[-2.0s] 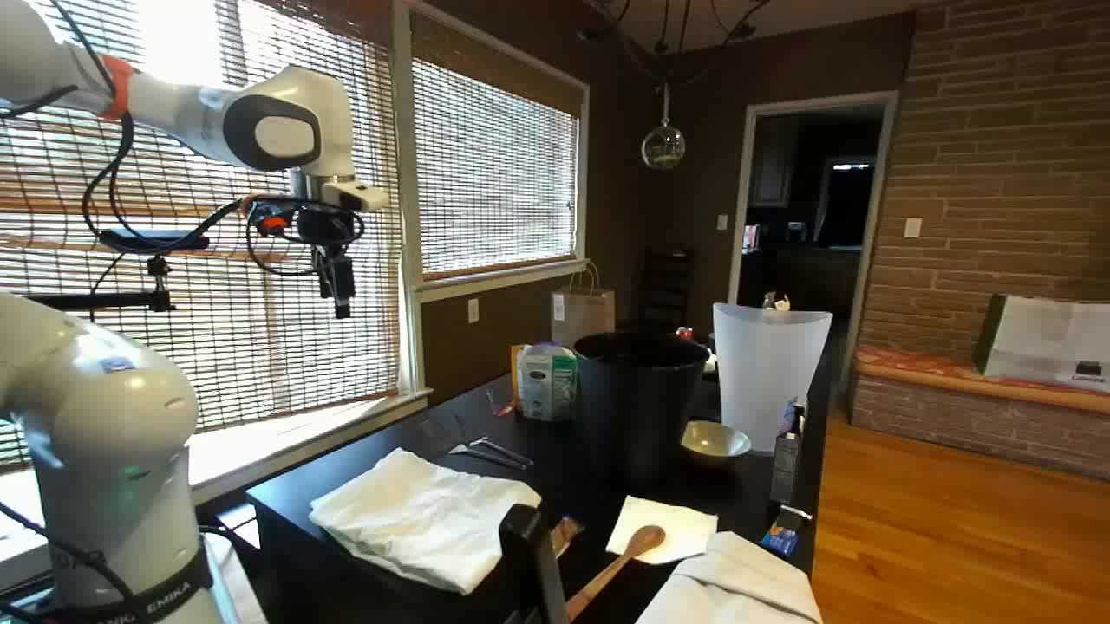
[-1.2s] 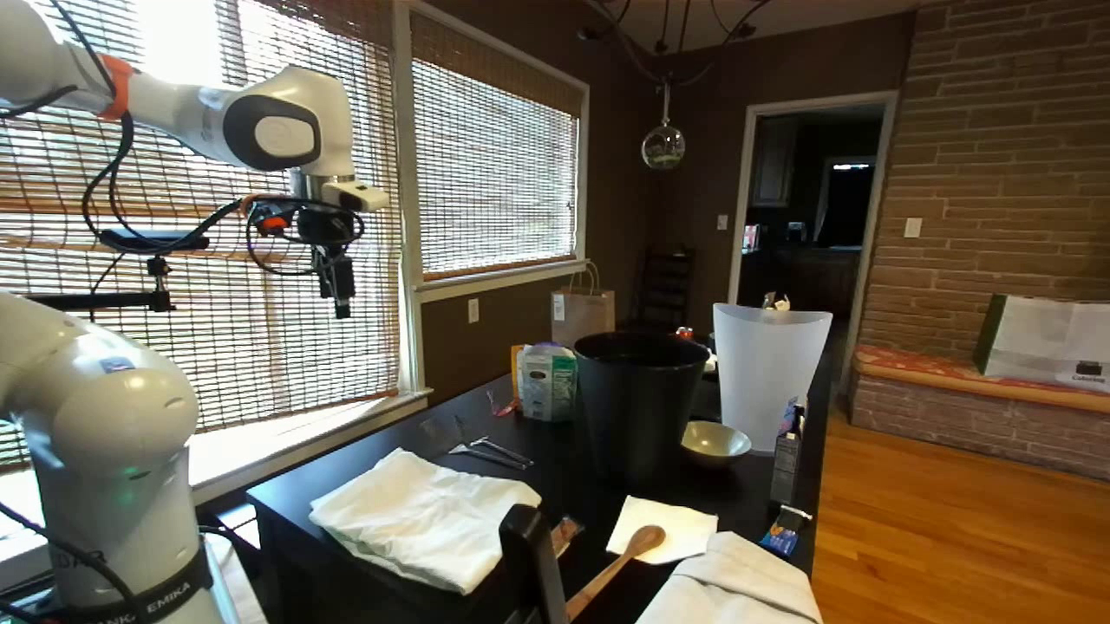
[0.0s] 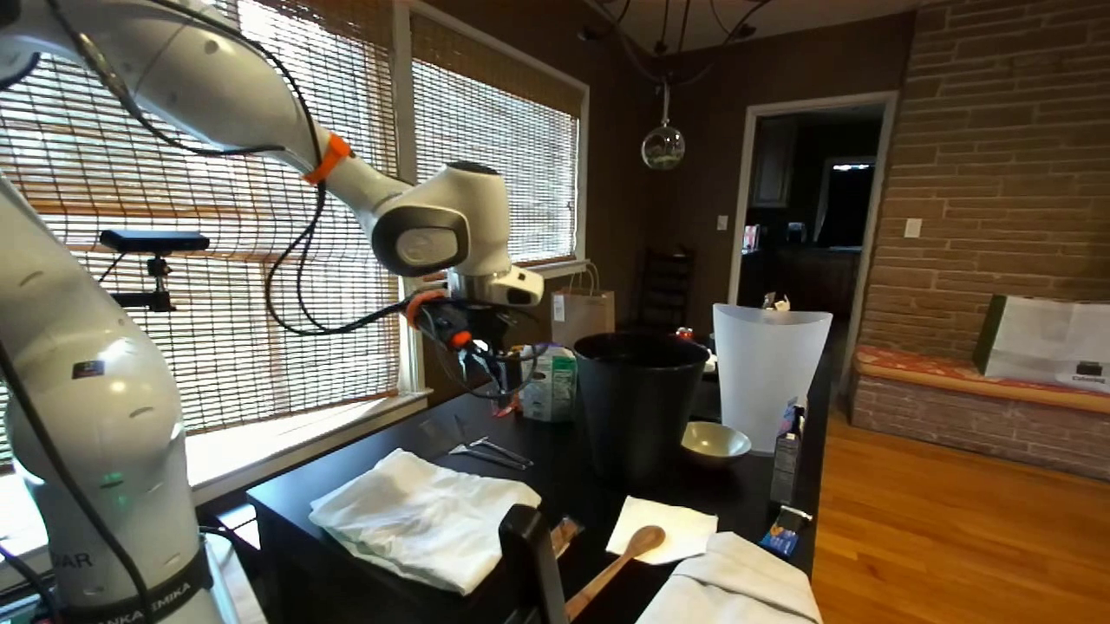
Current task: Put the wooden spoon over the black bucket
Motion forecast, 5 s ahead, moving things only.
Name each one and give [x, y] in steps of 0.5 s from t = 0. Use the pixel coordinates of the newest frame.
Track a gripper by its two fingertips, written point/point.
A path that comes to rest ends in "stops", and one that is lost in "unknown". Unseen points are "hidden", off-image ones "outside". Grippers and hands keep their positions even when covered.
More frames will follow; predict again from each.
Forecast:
wooden spoon: [614, 569] [614, 569] [614, 569] [614, 569] [614, 569] [614, 569] [614, 569] [614, 569] [611, 570] [612, 567] [620, 505]
gripper: [504, 404]/[474, 380] [525, 422]/[490, 399] [543, 445]/[506, 422] [575, 507]/[533, 482] [611, 544]/[563, 519] [632, 570]/[585, 546] [625, 584]/[584, 557] [614, 590]/[588, 571] [608, 591]/[588, 576] [611, 578]/[601, 572] [621, 520]/[611, 514]

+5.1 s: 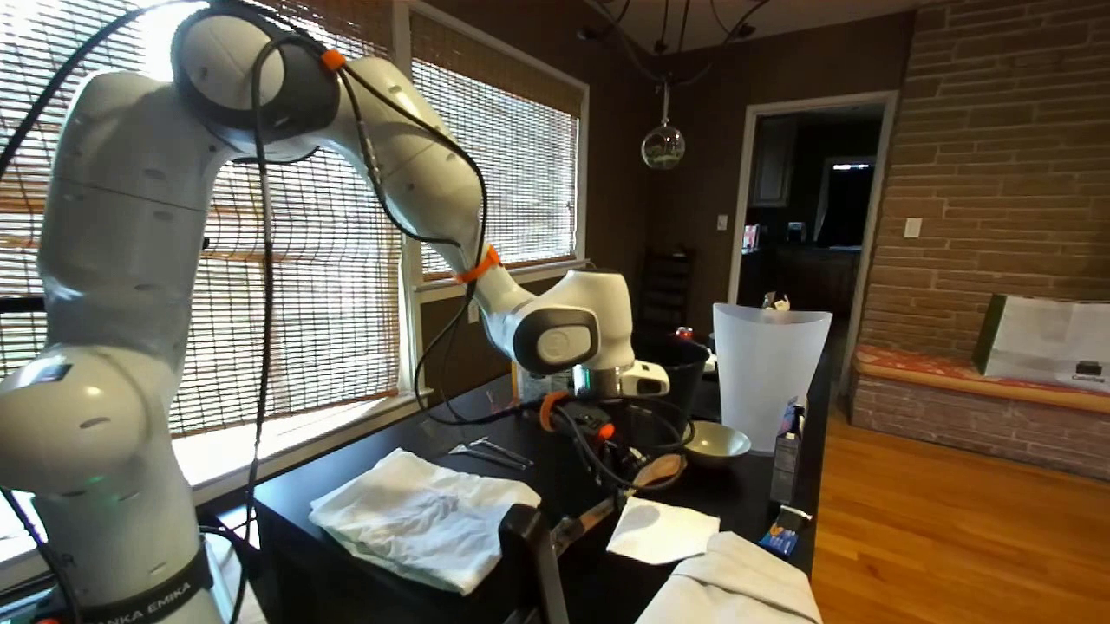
wooden spoon: [621, 496] [639, 412] [631, 355] [617, 354] [604, 354] [604, 354] [627, 343] [659, 326] [646, 328] stops
gripper: [621, 507]/[611, 502] [639, 422]/[629, 419] [622, 369]/[615, 364] [597, 364]/[591, 358] [597, 364]/[591, 358] [597, 364]/[591, 358] [622, 353]/[616, 348] [646, 337]/[642, 334] [626, 332]/[625, 330] stops

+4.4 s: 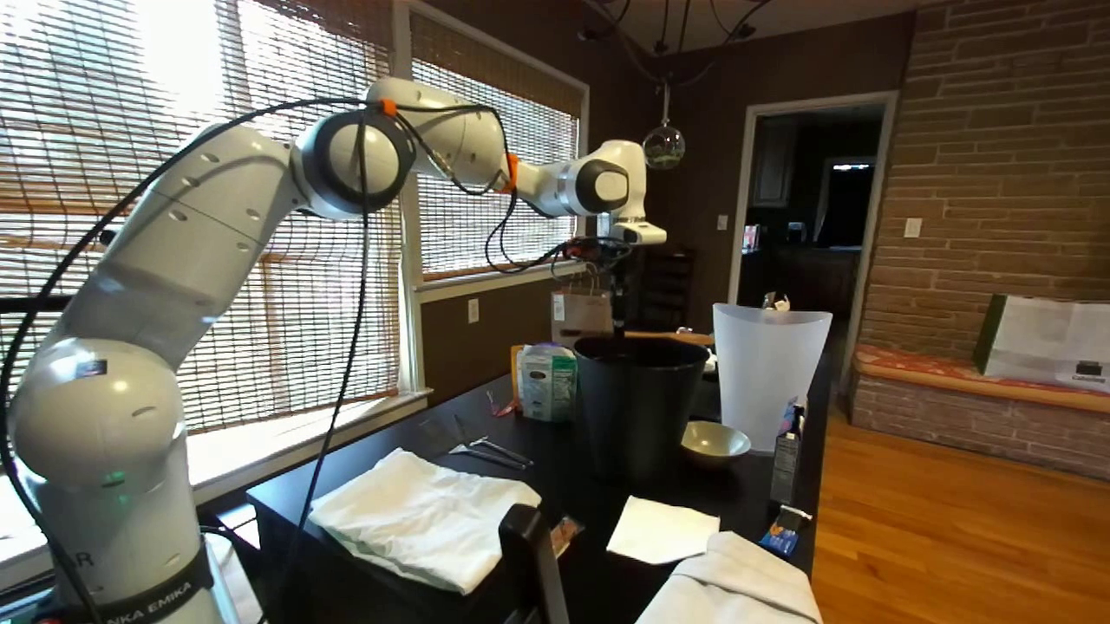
gripper: [621, 337]/[622, 334] [629, 336]/[630, 333] [632, 339]/[634, 337] [631, 338]/[634, 335] [629, 338]/[631, 335] [628, 343]/[631, 340] [627, 344]/[630, 341] [625, 344]/[628, 341] [623, 345]/[629, 340] [623, 335]/[635, 324] [645, 306]/[649, 294]

